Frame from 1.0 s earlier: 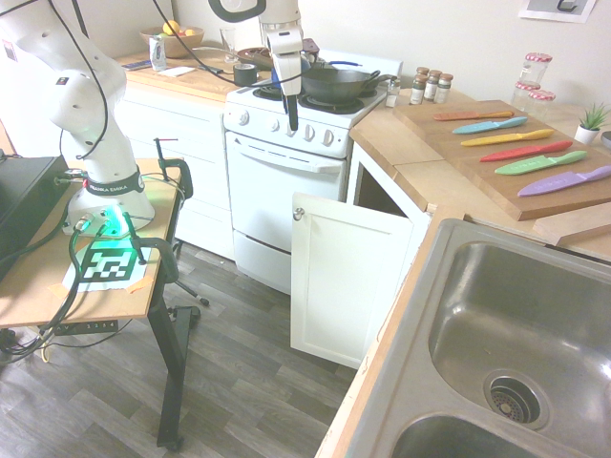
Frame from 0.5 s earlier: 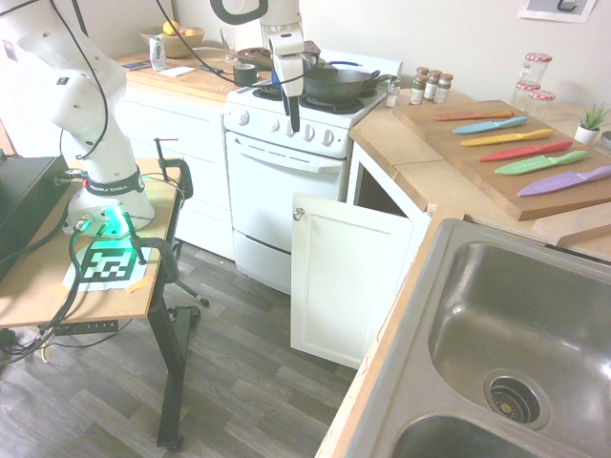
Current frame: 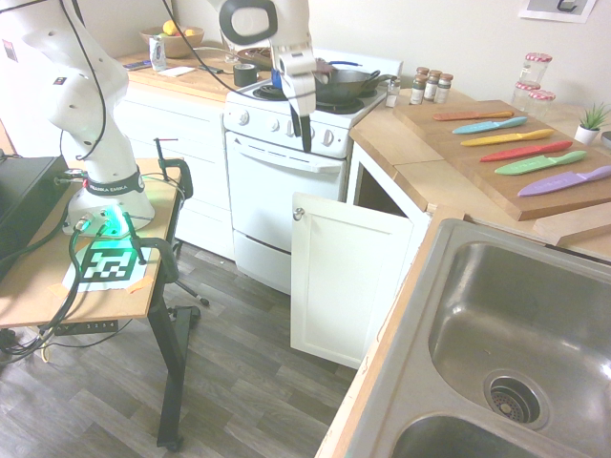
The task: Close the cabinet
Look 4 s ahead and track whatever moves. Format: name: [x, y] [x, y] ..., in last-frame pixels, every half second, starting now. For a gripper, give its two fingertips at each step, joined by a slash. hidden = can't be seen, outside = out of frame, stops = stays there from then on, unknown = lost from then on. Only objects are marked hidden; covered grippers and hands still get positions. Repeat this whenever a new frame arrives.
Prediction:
robot gripper: [307, 152]/[298, 135] [327, 197]/[315, 177] [334, 229]/[317, 210] [332, 228]/[317, 213] [329, 226]/[318, 215] [327, 224]/[318, 217] [324, 218]/[319, 215] [324, 212]/[320, 209] [326, 207]/[322, 204]

